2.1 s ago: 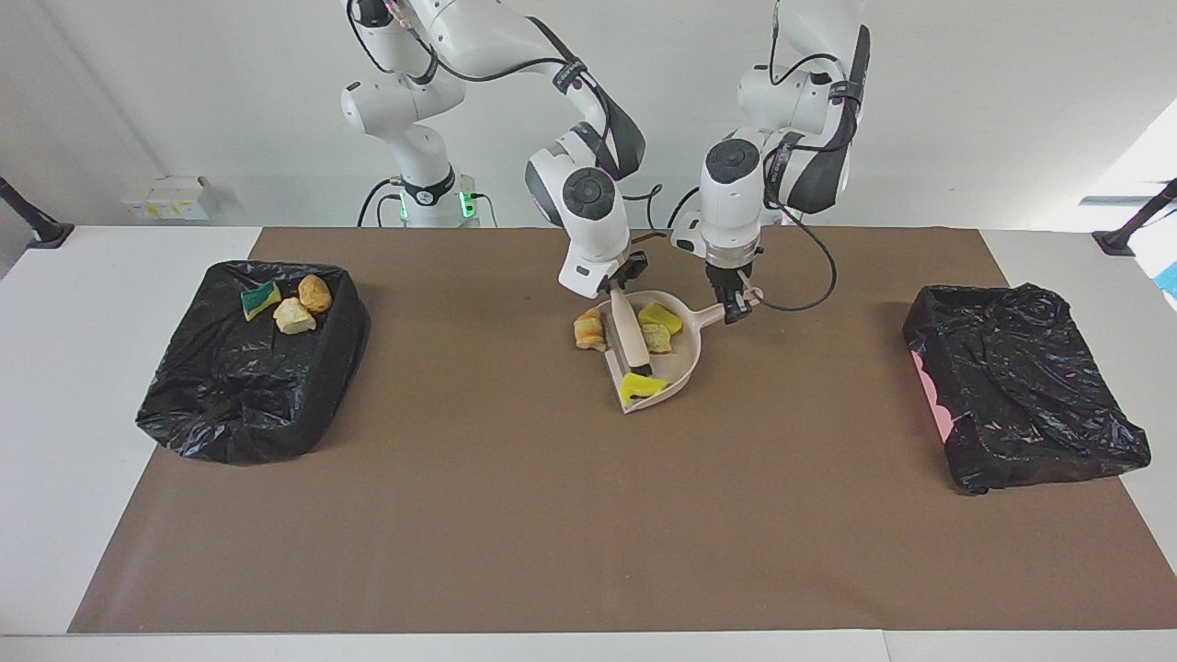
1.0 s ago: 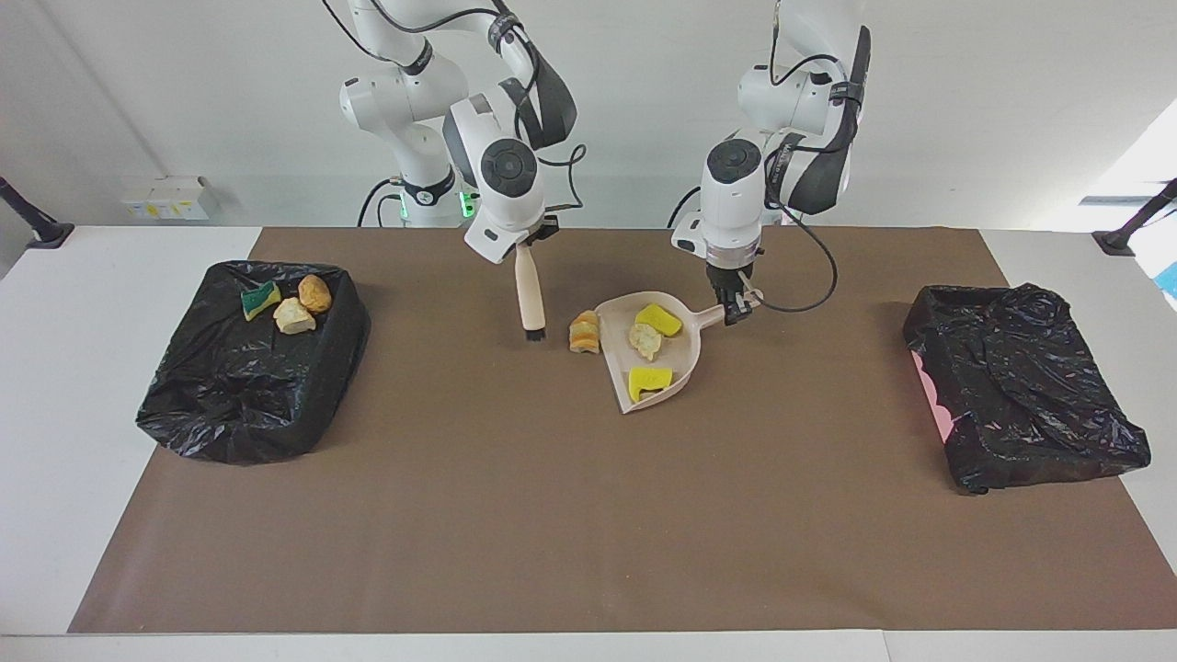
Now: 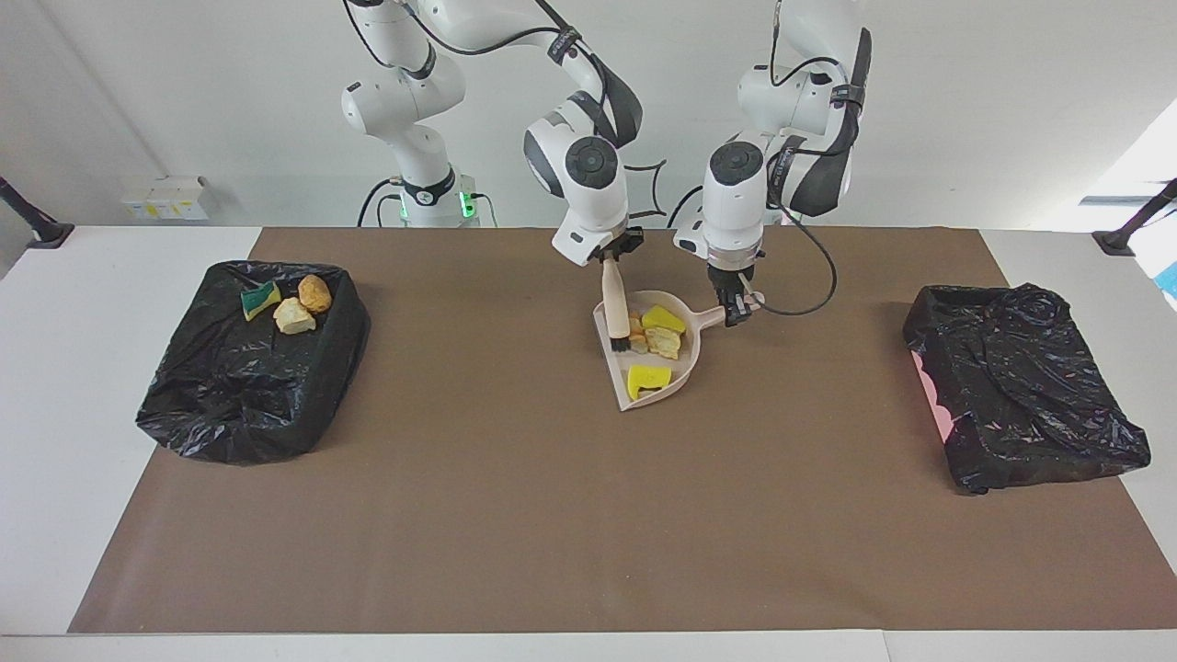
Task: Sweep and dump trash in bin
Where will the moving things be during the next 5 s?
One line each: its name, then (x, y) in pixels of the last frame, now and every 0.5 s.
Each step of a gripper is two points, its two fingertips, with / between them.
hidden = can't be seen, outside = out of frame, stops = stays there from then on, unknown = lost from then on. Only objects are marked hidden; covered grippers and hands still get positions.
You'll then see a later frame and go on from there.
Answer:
wooden-handled brush: (614, 300) (595, 298) (588, 281) (588, 265) (609, 260) (609, 264) (598, 259) stops
beige dustpan: (653, 346) (662, 346) (714, 348) (786, 345) (931, 326) (1076, 321) (1109, 313) (1113, 303) (1115, 299) (1121, 295) (1091, 300)
golden pastry piece: (636, 336) (629, 338) (679, 340) (748, 337) (889, 317) (1018, 323) (1018, 345) (999, 370) (989, 382) stops
pale bread chunk: (662, 342) (667, 347) (720, 349) (793, 344) (939, 320) (1077, 311) (1095, 308) (1010, 326) (974, 337) stops
yellow sponge piece: (662, 320) (669, 324) (720, 324) (789, 318) (919, 294) (1043, 290) (1074, 285) (1060, 282) (1032, 295) (1013, 308) hidden
notched yellow sponge piece: (649, 381) (656, 382) (710, 385) (789, 382) (957, 364) (1117, 356) (1139, 350) (1130, 344) (1092, 355) (1050, 360) hidden
left gripper: (601, 263)/(618, 259) (585, 259)/(602, 256) (577, 243)/(593, 239) (575, 229)/(592, 226) (596, 229)/(613, 228) (596, 235)/(618, 234) (576, 234)/(628, 234) (561, 241)/(617, 237) (514, 249)/(576, 238) (431, 255)/(499, 237) (334, 253)/(409, 239)
right gripper: (726, 309)/(736, 324) (739, 312)/(748, 329) (798, 312)/(807, 330) (873, 302)/(885, 322) (1005, 264)/(1027, 281) (1126, 243)/(1155, 256) outside outside outside outside (1131, 234)/(1159, 246)

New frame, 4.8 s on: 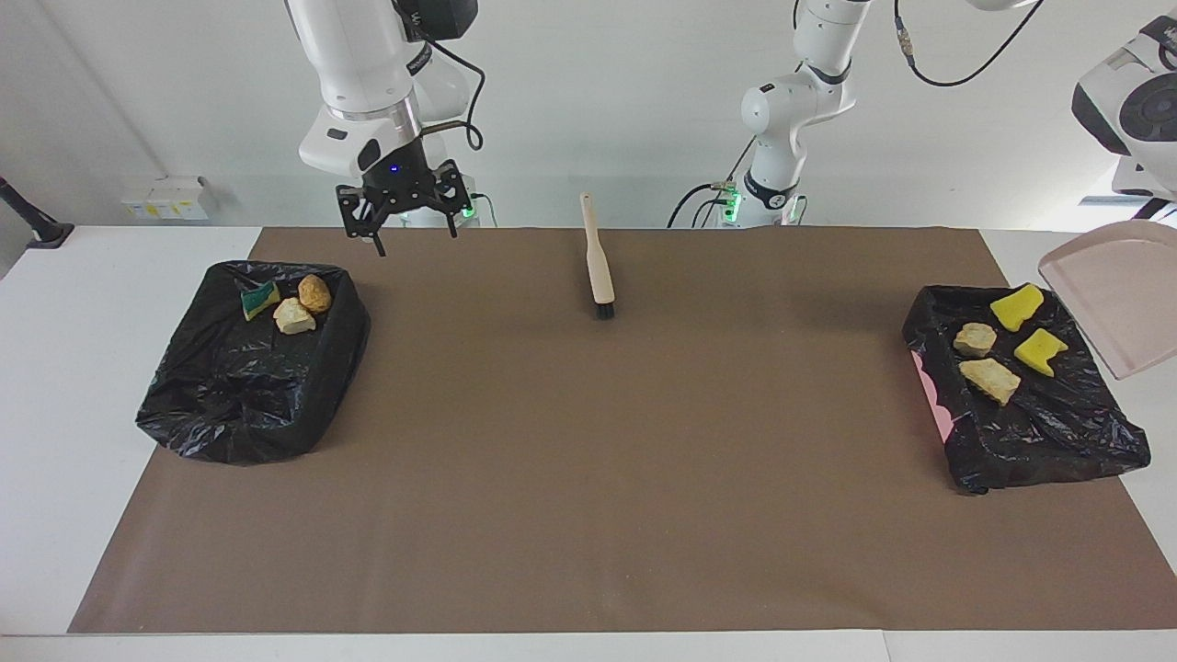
beige dustpan: (1127, 291) (1047, 314) (956, 359) (848, 399) (734, 422) (674, 438) (623, 452) stops
left gripper: (383, 256)/(454, 237) (283, 248)/(362, 240) (236, 235)/(315, 234) (244, 227)/(321, 224) (239, 219)/(313, 222) stops
right gripper: outside (1118, 238)/(1145, 250) (1004, 271)/(1026, 278) (865, 298)/(885, 303) (729, 327)/(749, 329) (669, 348)/(689, 350) (619, 366)/(639, 368) (612, 371)/(633, 372) (616, 361)/(653, 363) (649, 332)/(713, 338) (791, 271)/(862, 279)

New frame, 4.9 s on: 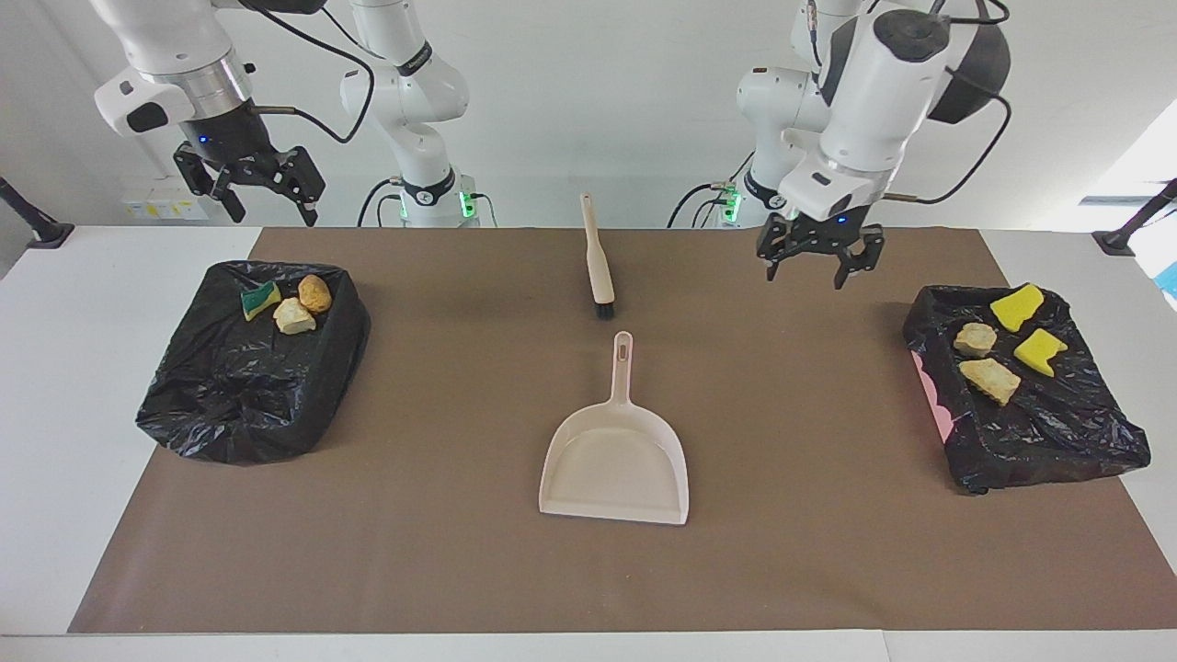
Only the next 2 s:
right gripper: (769, 279)/(839, 289) (906, 224)/(982, 231) (921, 204)/(998, 215) (916, 200)/(993, 210) (907, 199)/(983, 208)

